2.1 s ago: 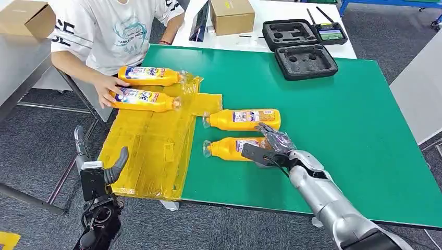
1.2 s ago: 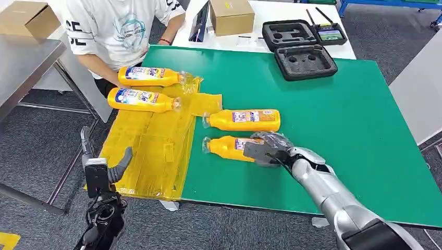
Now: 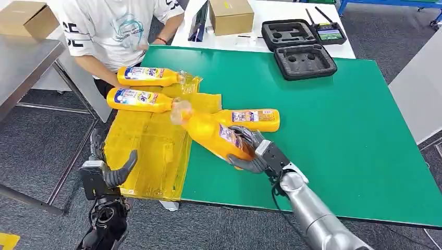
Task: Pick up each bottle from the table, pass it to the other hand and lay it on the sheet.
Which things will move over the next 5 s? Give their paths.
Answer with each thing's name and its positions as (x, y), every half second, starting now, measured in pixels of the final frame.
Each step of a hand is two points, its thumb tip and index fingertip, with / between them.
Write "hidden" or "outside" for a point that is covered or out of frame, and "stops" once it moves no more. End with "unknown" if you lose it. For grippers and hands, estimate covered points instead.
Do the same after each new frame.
orange detergent bottle: (215, 137) (209, 132) (184, 151) (175, 158) (175, 158) (167, 152) (162, 150) (138, 119) (134, 118) (141, 127) (137, 133)
orange detergent bottle: (244, 120) (244, 120) (244, 120) (244, 120) (244, 120) (244, 120) (244, 120) (244, 120) (245, 139) (244, 171) (244, 171)
orange detergent bottle: (142, 100) (142, 100) (143, 98) (145, 89) (149, 84) (153, 82) stops
left robot hand: (134, 151)/(96, 130) (147, 159)/(118, 130) (175, 166)/(158, 129) (192, 166)/(180, 125) (190, 163)/(181, 127) (183, 154)/(168, 127) (180, 151)/(163, 126) (153, 128)/(130, 102) (153, 128)/(148, 101) (153, 137)/(159, 114) (151, 143)/(156, 122)
right robot hand: (229, 158)/(230, 128) (220, 155)/(224, 124) (198, 175)/(200, 143) (189, 183)/(193, 151) (187, 185)/(191, 152) (183, 195)/(189, 149) (195, 180)/(189, 150) (231, 161)/(225, 118) (246, 150)/(244, 108) (247, 157)/(242, 108) (244, 155)/(236, 108)
human hand on the left: outside (115, 84)/(110, 94) (121, 83)/(114, 93) (121, 76)/(118, 86) (124, 71)/(123, 78) (119, 70)/(118, 93) (126, 93)/(122, 105) (168, 78)/(180, 76) (232, 131)/(220, 146) (231, 160)/(222, 171) (169, 50)/(181, 38)
human hand on the right: (140, 48)/(143, 53) (151, 57)/(160, 60) (151, 63)/(161, 66) (149, 64)/(159, 67) (148, 61)/(157, 64) (148, 58)/(155, 61) (144, 52)/(150, 50) (148, 54)/(153, 57) (146, 55)/(150, 61) (149, 55)/(153, 61) (144, 55)/(148, 59)

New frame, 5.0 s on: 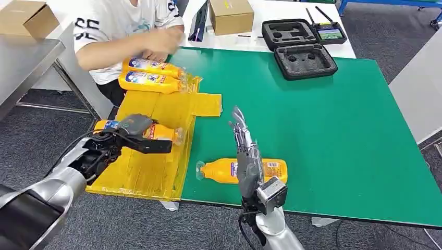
orange detergent bottle: (137, 133) (136, 138) (135, 143) (135, 147) stops
orange detergent bottle: (244, 171) (244, 171) (244, 171) (244, 171) (244, 170) (244, 170) (244, 170) (242, 168) (232, 164) (223, 161) (215, 157)
left robot hand: (151, 143)/(156, 122) (151, 147)/(157, 124) (151, 151)/(157, 126) (150, 152)/(155, 125) (149, 137)/(145, 109) (146, 123)/(132, 92) (135, 114)/(112, 74) (130, 114)/(103, 76) (136, 123)/(106, 89) (142, 133)/(108, 103) (149, 143)/(115, 114)
right robot hand: (244, 155)/(236, 108) (240, 156)/(231, 108) (237, 157)/(225, 108) (234, 160)/(222, 111) (232, 171)/(228, 126) (233, 180)/(235, 141) (239, 181)/(240, 152) (239, 180)/(239, 150) (234, 179)/(232, 148) (230, 178)/(225, 146) (225, 176)/(220, 144)
human hand on the left: (169, 50)/(181, 38) (151, 49)/(160, 43) (133, 49)/(139, 49) (120, 53)/(122, 58) (123, 75)/(123, 82) (126, 93)/(124, 101) stops

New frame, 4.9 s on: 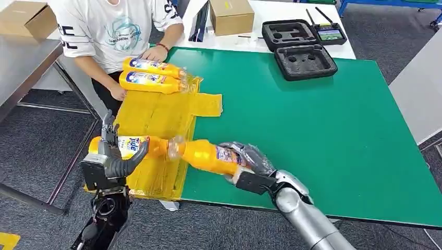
orange detergent bottle: (132, 148) (132, 148) (132, 148) (132, 148) (132, 148) (132, 148) (132, 148) (132, 148) (132, 148) (132, 148) (132, 138)
orange detergent bottle: (215, 158) (216, 153) (216, 148) (213, 145) (204, 146) (195, 147) (191, 150) (190, 154) (192, 161) (164, 137) (141, 118)
left robot hand: (146, 141)/(110, 113) (160, 153)/(135, 117) (175, 165)/(159, 121) (186, 170)/(177, 122) (194, 165)/(184, 121) (201, 160)/(191, 119) (203, 159)/(194, 121) (201, 161)/(194, 126) (202, 162)/(195, 130) (181, 138)/(155, 113) (161, 121)/(123, 101)
right robot hand: (226, 177)/(220, 145) (224, 174)/(223, 142) (222, 170)/(227, 139) (217, 169)/(225, 137) (209, 172)/(217, 139) (201, 174)/(208, 140) (197, 176)/(204, 143) (196, 179)/(203, 145) (195, 183)/(205, 147) (228, 171)/(232, 127) (255, 162)/(254, 115)
human hand on the left: (126, 93)/(123, 100) (126, 93)/(123, 100) (126, 93)/(123, 100) (126, 92)/(123, 100) (126, 92)/(123, 100) (126, 92)/(123, 100) (127, 92)/(123, 99) (127, 92)/(123, 99) (126, 92)/(124, 99) (117, 102)/(109, 112) (110, 105)/(100, 117)

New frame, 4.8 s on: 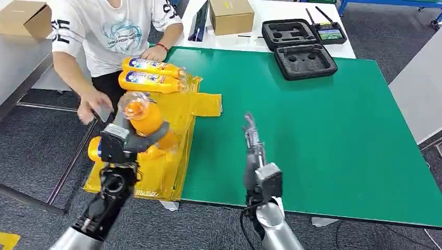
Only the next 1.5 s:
orange detergent bottle: (132, 148) (133, 123) (137, 108) (142, 102)
orange detergent bottle: (148, 122) (130, 111) (124, 119) (126, 135)
left robot hand: (168, 124)/(131, 104) (150, 116)/(111, 96) (139, 130)/(121, 104) (133, 152)/(145, 119)
right robot hand: (247, 164)/(248, 115) (266, 159)/(264, 117) (279, 158)/(274, 120) (285, 158)/(280, 124)
human hand on the left: (112, 108)/(101, 119) (106, 102)/(98, 115) (106, 57)/(108, 65) (110, 1)/(122, 0)

